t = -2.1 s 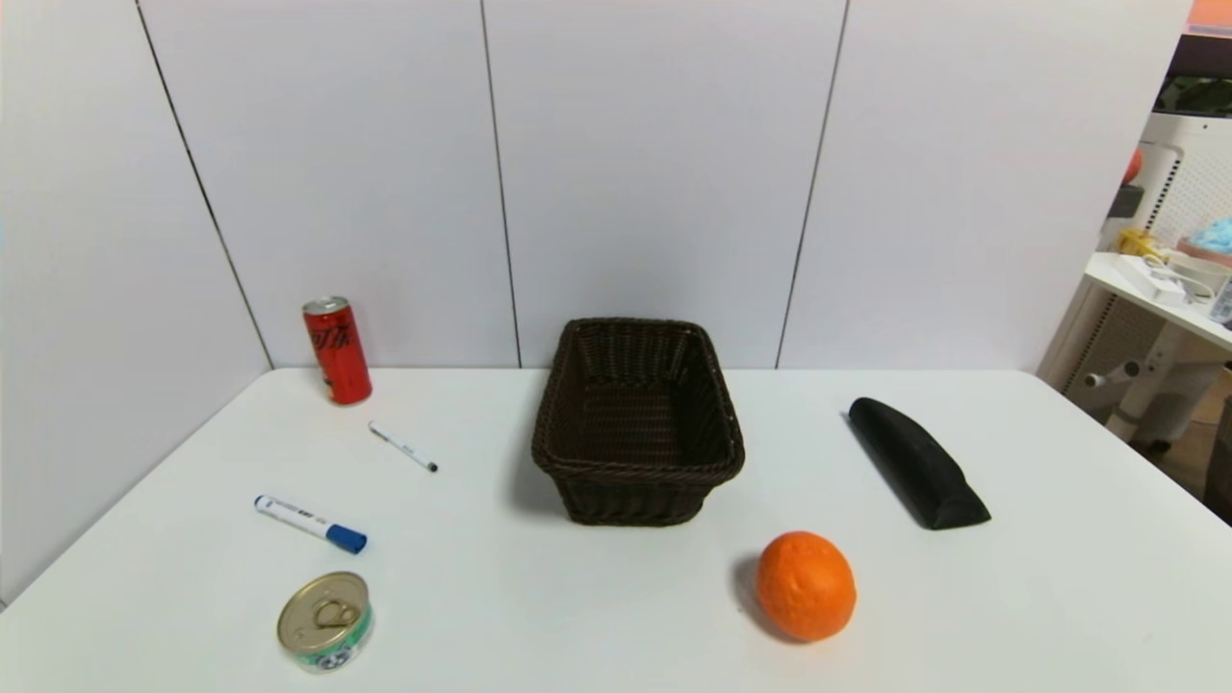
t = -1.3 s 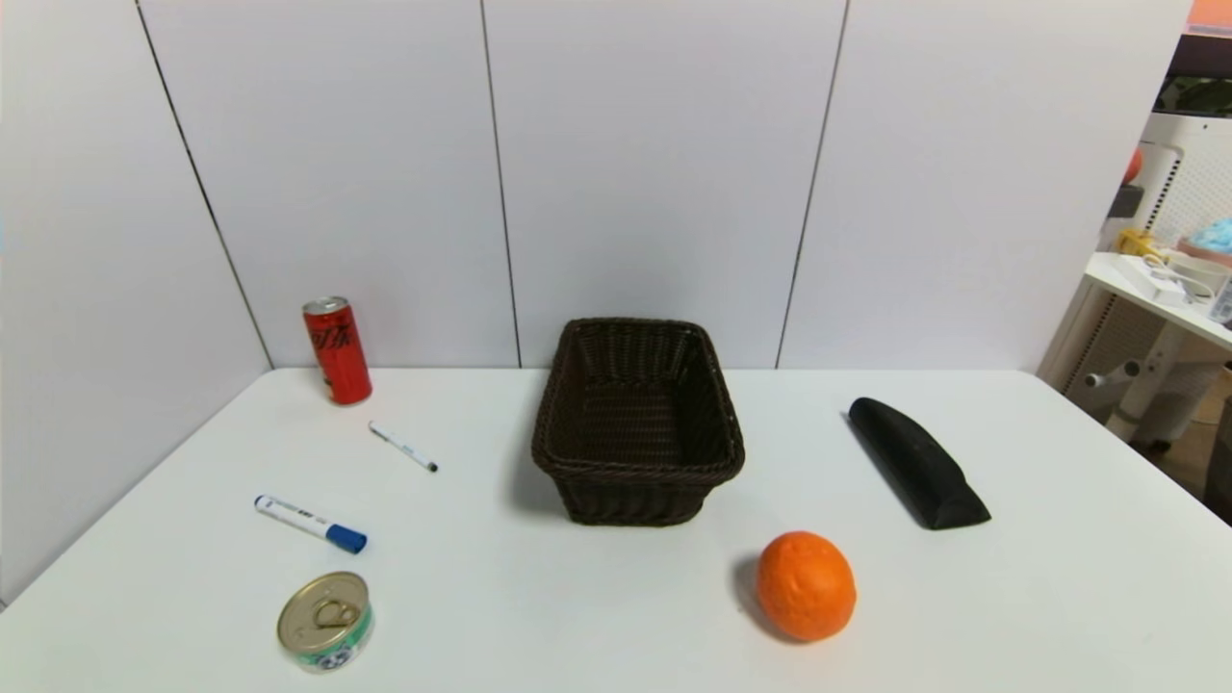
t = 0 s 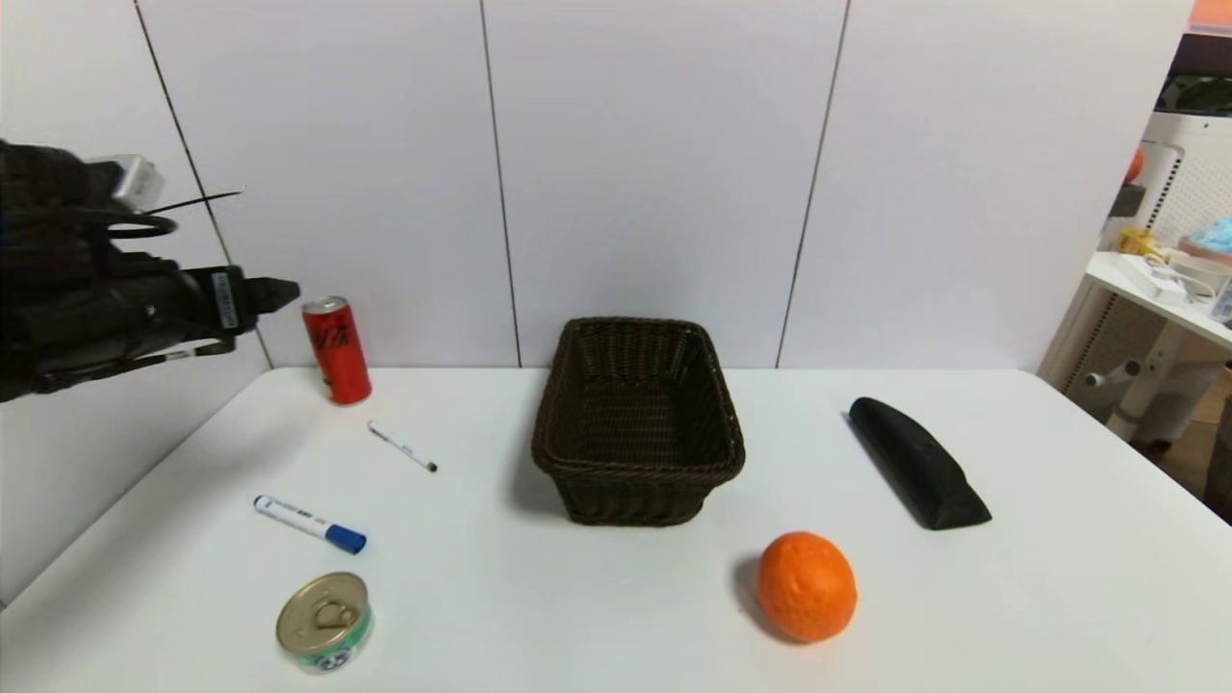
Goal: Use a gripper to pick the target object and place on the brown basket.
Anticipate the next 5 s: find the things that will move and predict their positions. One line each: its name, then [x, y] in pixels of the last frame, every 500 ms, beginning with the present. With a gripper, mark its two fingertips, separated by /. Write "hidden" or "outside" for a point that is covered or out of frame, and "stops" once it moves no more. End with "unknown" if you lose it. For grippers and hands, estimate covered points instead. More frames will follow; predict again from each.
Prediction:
red soda can: [337, 350] [337, 350] [337, 350] [337, 350] [337, 350] [337, 350] [341, 350] [346, 349] [344, 346] [361, 329] [426, 305]
robot's left gripper: [186, 295]/[291, 286] [291, 324]/[366, 321] [269, 362]/[345, 359] [267, 372]/[341, 368] [280, 351]/[349, 349] [303, 337]/[368, 340] [321, 329]/[383, 333] [341, 333]/[376, 335] [339, 331]/[375, 333] [342, 313]/[378, 315] [417, 283]/[452, 288]

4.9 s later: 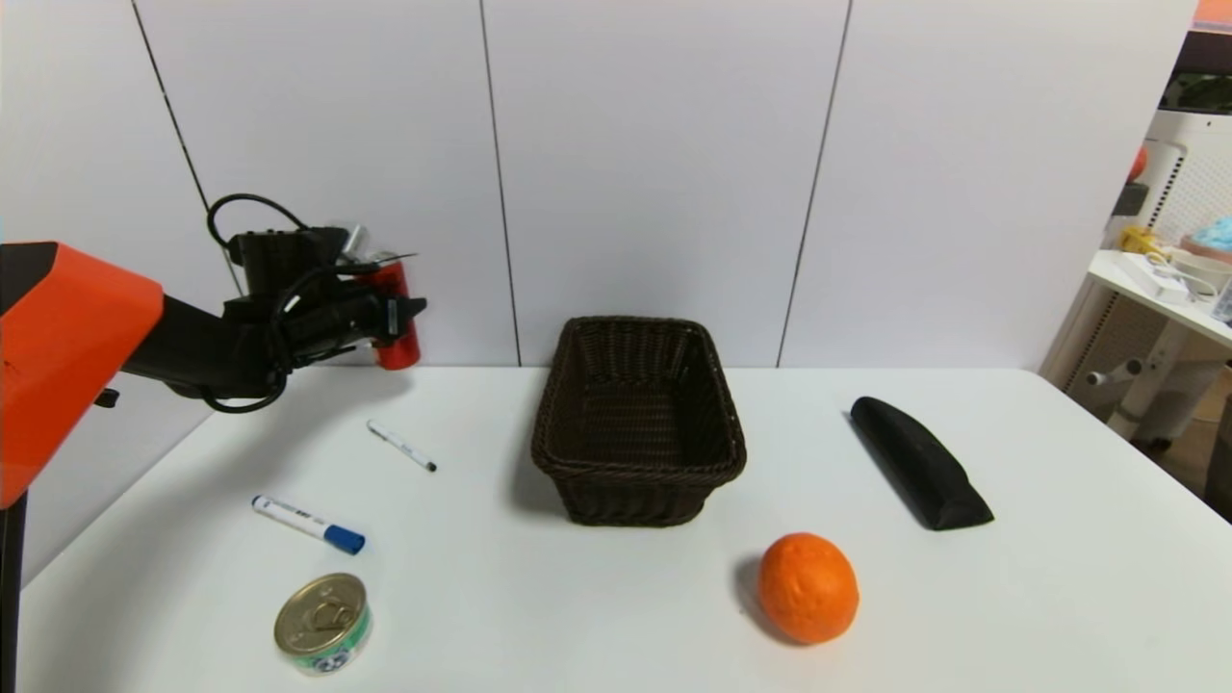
red soda can: [389, 312] [527, 290] [639, 312] [643, 342] [647, 372] [651, 400] stops
robot's left gripper: [388, 294]/[423, 298] [532, 268]/[569, 276] [639, 291]/[681, 305] [651, 335]/[689, 351] [643, 359]/[687, 377] [618, 363]/[677, 389] [502, 353]/[581, 395] [158, 545]/[254, 623] [39, 679]/outside outside outside

